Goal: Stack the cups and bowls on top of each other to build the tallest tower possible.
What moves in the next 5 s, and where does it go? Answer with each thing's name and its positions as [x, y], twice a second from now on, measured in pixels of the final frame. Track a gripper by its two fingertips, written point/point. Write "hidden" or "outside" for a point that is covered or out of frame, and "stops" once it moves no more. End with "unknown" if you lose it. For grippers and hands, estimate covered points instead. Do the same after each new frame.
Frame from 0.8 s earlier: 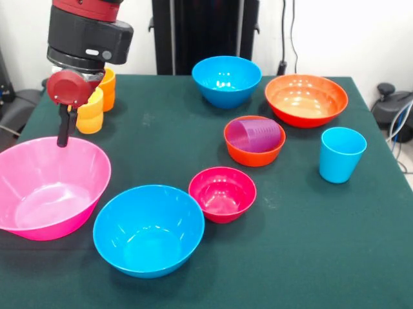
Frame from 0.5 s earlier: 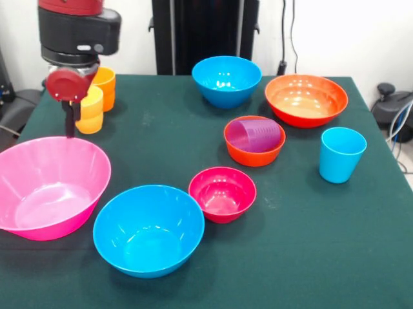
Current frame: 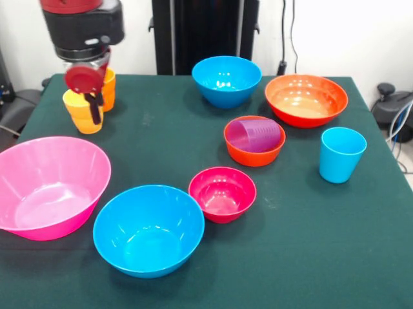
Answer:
large blue bowl: [149, 231] [149, 231] [148, 237] [146, 241] stops
gripper: [91, 119]/[94, 105] [128, 153]/[129, 142] [141, 195]/[145, 192] [162, 159]/[172, 165] [229, 137]/[237, 133] [248, 25]/[255, 13] [195, 12]/outside [205, 31]/[220, 19] [208, 68]/[224, 58] [214, 92]/[230, 83] [216, 96]/[229, 88]

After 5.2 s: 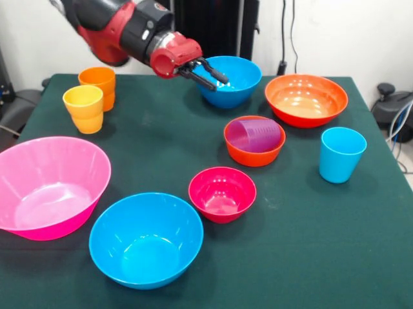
gripper: [214, 89]/[223, 83] [179, 102]/[184, 95] [145, 89]/[153, 84] [135, 46]/[151, 44] [169, 7]/[185, 15] [204, 4]/[209, 26] outside outside [205, 55]/[211, 59] [195, 84]/[203, 86] [189, 99]/[197, 101]

